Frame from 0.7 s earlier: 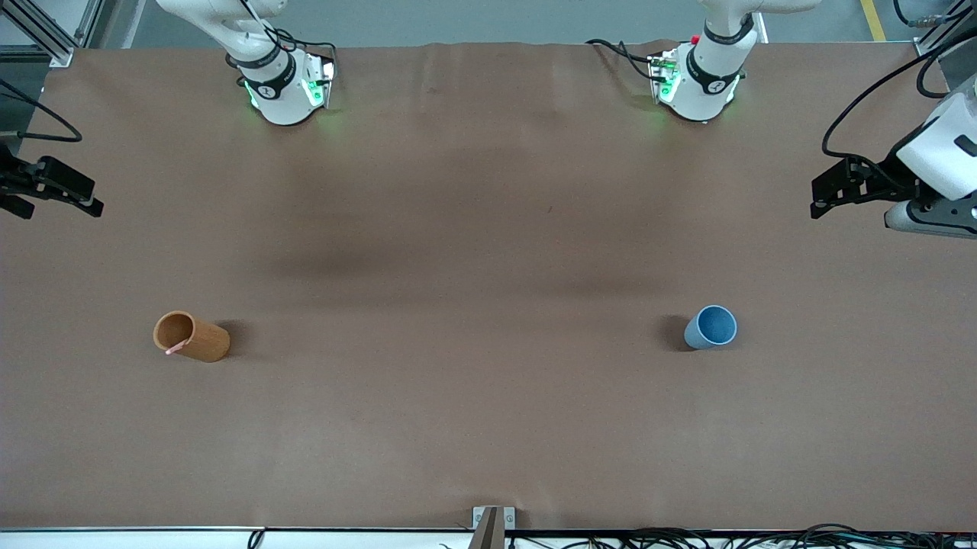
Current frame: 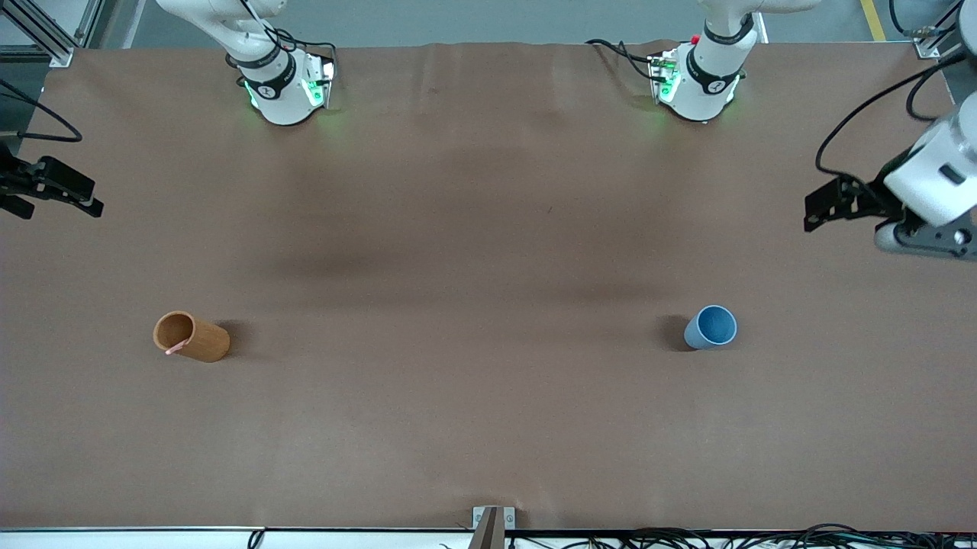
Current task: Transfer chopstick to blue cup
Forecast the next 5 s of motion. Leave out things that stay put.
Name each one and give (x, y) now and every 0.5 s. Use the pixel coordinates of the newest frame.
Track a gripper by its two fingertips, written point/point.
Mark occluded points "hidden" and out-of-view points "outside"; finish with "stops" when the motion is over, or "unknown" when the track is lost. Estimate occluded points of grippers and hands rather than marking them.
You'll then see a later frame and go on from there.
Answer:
blue cup: (710, 328) (710, 328) (710, 328) (700, 328) (686, 328) (560, 300) (499, 298) stops
pink chopstick: (189, 342) (189, 342) (189, 342) (189, 342) (189, 342) (193, 342) (193, 341) (186, 317) (273, 292) (402, 271) (467, 271)
robot's left gripper: (808, 229)/(873, 236) (746, 317)/(797, 323) (712, 327)/(753, 330) (717, 329)/(727, 330) (698, 331)/(700, 331) (568, 296)/(570, 295) (511, 294)/(513, 293) (512, 299)/(514, 298) (525, 317)/(555, 305) (648, 303)/(702, 294) (789, 268)/(850, 270)
robot's right gripper: (35, 213)/(99, 211) (36, 214)/(101, 212) (59, 281)/(119, 279) (113, 337)/(157, 336) (145, 348)/(170, 348) (160, 352)/(176, 352) (159, 354)/(165, 354) (119, 324)/(125, 324) (226, 292)/(232, 292) (376, 255)/(382, 256) (468, 253)/(474, 253)

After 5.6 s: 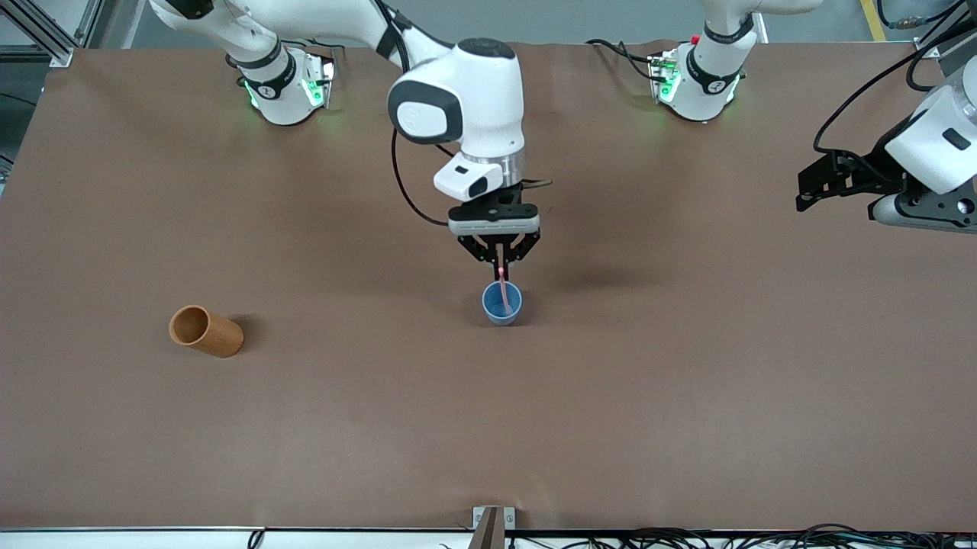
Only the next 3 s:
robot's right gripper: (499, 278)/(505, 277) (495, 286)/(507, 286) (449, 298)/(499, 296) (344, 297)/(402, 296) (182, 250)/(243, 258) (108, 191)/(173, 197) (72, 201)/(134, 204)

